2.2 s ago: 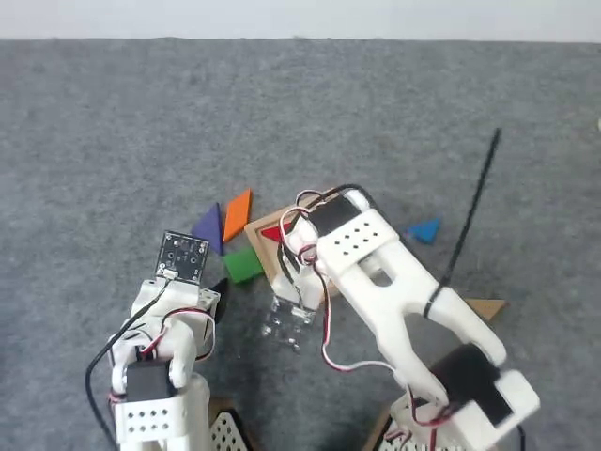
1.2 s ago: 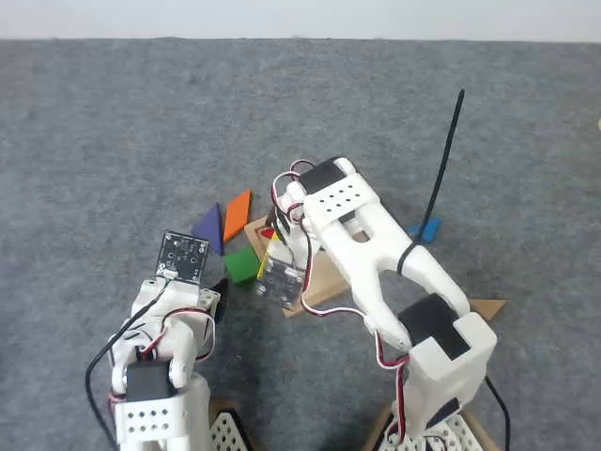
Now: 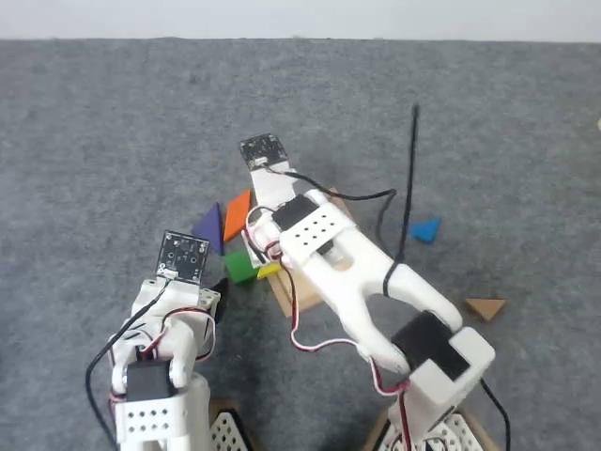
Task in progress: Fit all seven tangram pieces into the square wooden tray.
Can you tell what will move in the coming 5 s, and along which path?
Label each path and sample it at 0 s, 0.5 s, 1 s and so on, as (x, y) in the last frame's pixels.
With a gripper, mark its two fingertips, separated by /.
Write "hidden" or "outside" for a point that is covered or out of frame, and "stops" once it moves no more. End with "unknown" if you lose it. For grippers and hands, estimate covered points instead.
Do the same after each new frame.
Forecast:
right gripper: (285, 242)/(291, 264) (281, 244)/(291, 264) (280, 244)/(293, 263) (284, 243)/(296, 263) (285, 243)/(297, 263) (282, 243)/(294, 265) (280, 244)/(292, 266) (288, 239)/(300, 263) (313, 227)/(323, 249) (311, 232)/(319, 249) (305, 232)/(313, 246)

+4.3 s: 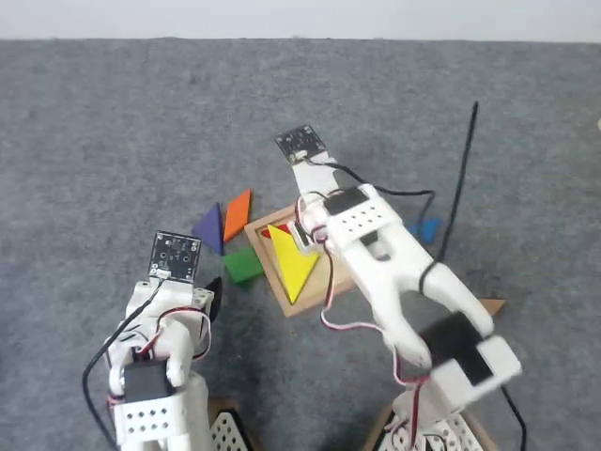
large yellow triangle: (293, 260) (285, 264) (295, 252) (291, 262) (288, 270) stops
right gripper: (317, 229)/(326, 248) (302, 236)/(310, 250) (310, 227)/(316, 241) (302, 235)/(309, 248) (307, 236)/(313, 249) (310, 235)/(316, 248) (310, 225)/(315, 238) (306, 217)/(312, 230) (306, 254)/(312, 267) (305, 264)/(312, 276) (304, 263)/(311, 276)

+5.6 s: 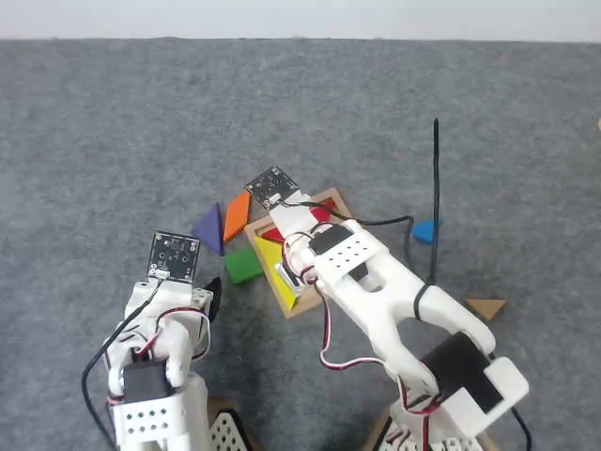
orange parallelogram: (238, 214) (238, 214) (238, 214) (238, 214) (238, 214) (238, 214) (238, 214) (237, 216) (235, 212) (233, 206) (231, 199)
left gripper: (186, 272)/(219, 277) (186, 272)/(219, 277) (186, 272)/(219, 277) (185, 270)/(217, 274) (191, 261)/(223, 265) (206, 243)/(239, 247) (221, 224)/(255, 229) (224, 216)/(257, 219) (223, 208)/(257, 211) (223, 199)/(257, 202) (223, 191)/(257, 193)
right gripper: (302, 263)/(310, 275) (293, 263)/(301, 274) (285, 262)/(293, 273) (336, 254)/(342, 266) (375, 255)/(380, 267) (398, 269)/(402, 282) (420, 284)/(423, 297) (424, 287)/(427, 300) stops

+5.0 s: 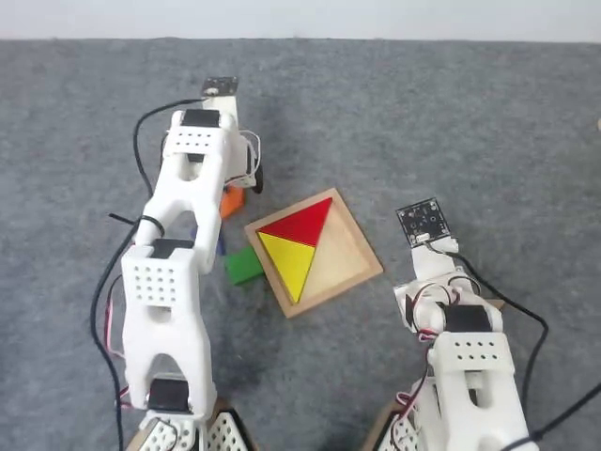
orange parallelogram: (231, 199) (233, 201) (224, 222) (220, 231) (219, 233) (218, 236) (221, 238) (225, 239) (227, 241) (225, 238) (221, 238)
purple triangle: (210, 229) (210, 229) (202, 232) hidden (198, 233) hidden hidden hidden (198, 233) (198, 233) hidden
left gripper: (223, 191)/(257, 193) (222, 194)/(253, 197) (212, 216)/(241, 220) (216, 219)/(242, 225) (205, 222)/(231, 226) (212, 235)/(239, 241) (216, 236)/(243, 243) (220, 236)/(247, 244) (224, 237)/(250, 245) (224, 237)/(250, 245) (216, 235)/(242, 242)

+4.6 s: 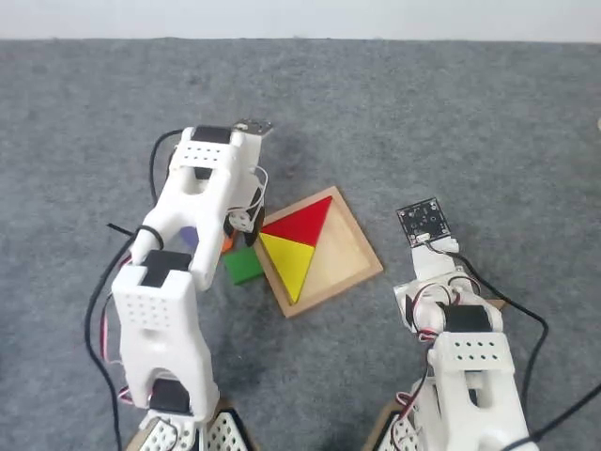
orange parallelogram: (224, 237) (221, 238) (224, 242) (227, 242) (224, 240) (259, 222) (334, 231) (336, 234) (338, 238) stops
left gripper: (224, 237)/(250, 245) (214, 234)/(240, 241) (217, 241)/(246, 250) (220, 240)/(246, 248) (216, 237)/(241, 244) (251, 219)/(276, 226) (326, 222)/(351, 230) (333, 221)/(359, 229) (340, 220)/(367, 228) (343, 220)/(370, 229) (331, 225)/(354, 239)
right gripper: (424, 287)/(427, 300) (424, 287)/(427, 300) (424, 287)/(427, 300) (424, 287)/(427, 300) (424, 287)/(427, 300) (429, 287)/(431, 300) (445, 287)/(447, 300) stops

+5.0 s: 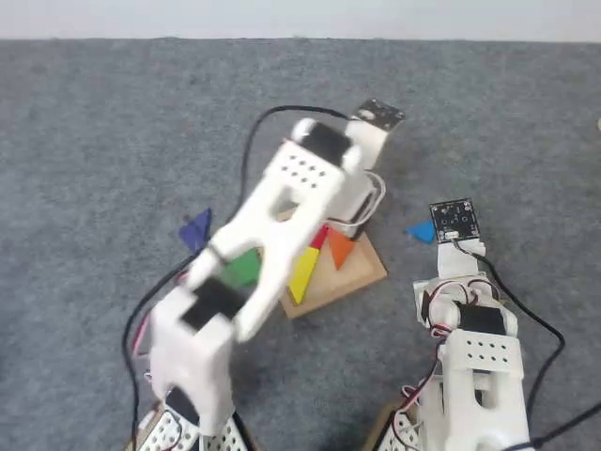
left gripper: (331, 225)/(354, 239) (263, 242)/(288, 253) (212, 252)/(239, 259) (193, 251)/(222, 257) (190, 260)/(220, 266) (192, 268)/(221, 275) (193, 272)/(223, 278) stops
right gripper: (445, 287)/(447, 300) (477, 293)/(477, 307) (504, 306)/(506, 321) (478, 318)/(487, 335) (476, 311)/(489, 332) (482, 294)/(495, 317) (470, 286)/(485, 309) (456, 276)/(475, 297) (456, 281)/(477, 300) (460, 283)/(479, 303) (464, 286)/(481, 307)

